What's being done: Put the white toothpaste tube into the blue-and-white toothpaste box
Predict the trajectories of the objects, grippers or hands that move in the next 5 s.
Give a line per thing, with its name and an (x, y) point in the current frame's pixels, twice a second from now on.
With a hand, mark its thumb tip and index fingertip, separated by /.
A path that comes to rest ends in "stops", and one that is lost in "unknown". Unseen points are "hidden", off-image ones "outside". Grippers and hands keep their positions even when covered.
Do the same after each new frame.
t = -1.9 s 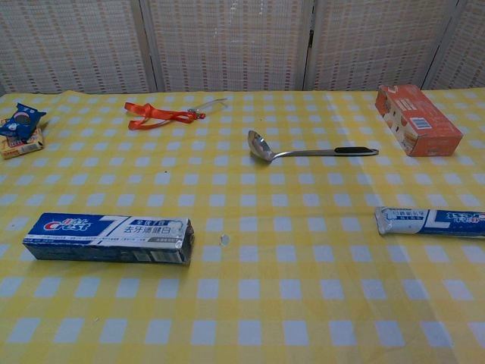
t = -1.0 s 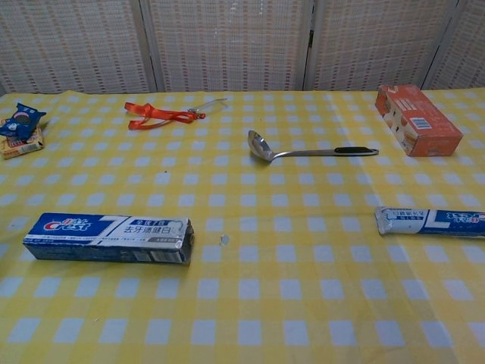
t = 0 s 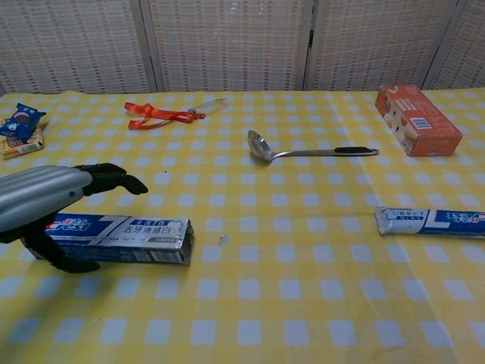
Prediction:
blue-and-white toothpaste box: (109, 239) (109, 239) (109, 239) (109, 239) (106, 236) (97, 220) (95, 208) (92, 212) (83, 201) (75, 195) (66, 189)
left robot hand: (99, 267)/(146, 191) (108, 269)/(153, 202) (120, 272)/(160, 215) (124, 270)/(155, 220) (126, 260)/(149, 213) (118, 242)/(140, 194) (106, 231)/(128, 180) (105, 230)/(125, 177) (93, 220)/(112, 165) (84, 214)/(102, 156) (75, 209)/(91, 149)
right robot hand: outside outside outside outside outside outside outside outside (483, 224)/(451, 187) (458, 230)/(421, 199) (430, 232)/(402, 203)

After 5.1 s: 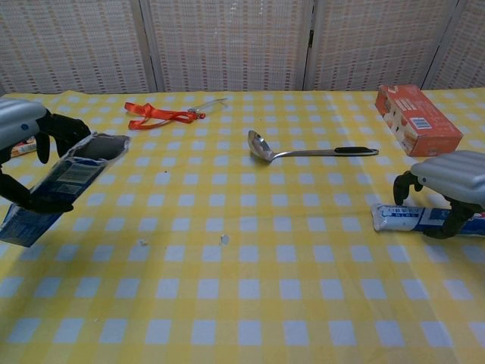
blue-and-white toothpaste box: (64, 188) (58, 185) (63, 193) (67, 203) (107, 178) (145, 190) (178, 192) (194, 192) (193, 192) (189, 181) (188, 164)
white-and-blue toothpaste tube: (439, 221) (431, 218) (418, 205) (417, 165) (392, 96) (339, 23) (293, 12) (262, 23) (259, 35) (244, 51) (229, 68)
left robot hand: (73, 208)/(89, 148) (67, 203)/(82, 144) (71, 211)/(89, 152) (78, 221)/(99, 165) (118, 197)/(123, 124) (156, 210)/(157, 132) (189, 208)/(186, 131) (206, 206)/(199, 129) (206, 204)/(207, 128) (204, 191)/(202, 115) (202, 173)/(195, 95)
right robot hand: (424, 233)/(399, 204) (410, 233)/(387, 205) (393, 210)/(373, 174) (396, 165)/(399, 118) (384, 82)/(404, 40) (350, 9)/(370, 3) (302, 0)/(322, 0) (268, 0)/(287, 0) (256, 0)/(276, 0) (243, 5)/(261, 2) (232, 19)/(245, 11)

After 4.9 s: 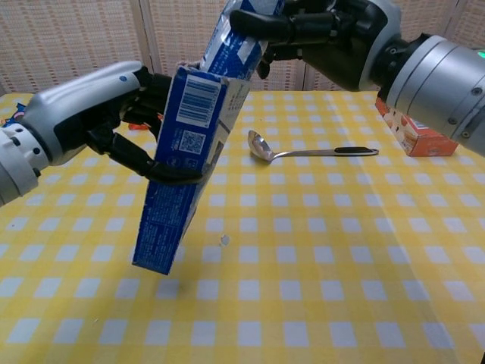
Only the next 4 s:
blue-and-white toothpaste box: (188, 167) (190, 151) (196, 155) (183, 130) (133, 88) (90, 147) (83, 215) (94, 236) (96, 238)
white-and-blue toothpaste tube: (230, 66) (226, 78) (233, 93) hidden hidden hidden hidden hidden hidden
left robot hand: (202, 176)/(194, 99) (203, 162)/(197, 80) (209, 168)/(208, 86) (195, 139)/(178, 59) (145, 98)/(130, 15) (103, 156)/(104, 92) (106, 224)/(122, 178) (106, 233)/(137, 152) outside
right robot hand: (230, 19)/(246, 11) (238, 20)/(242, 9) (250, 0)/(211, 10) outside outside outside outside outside outside

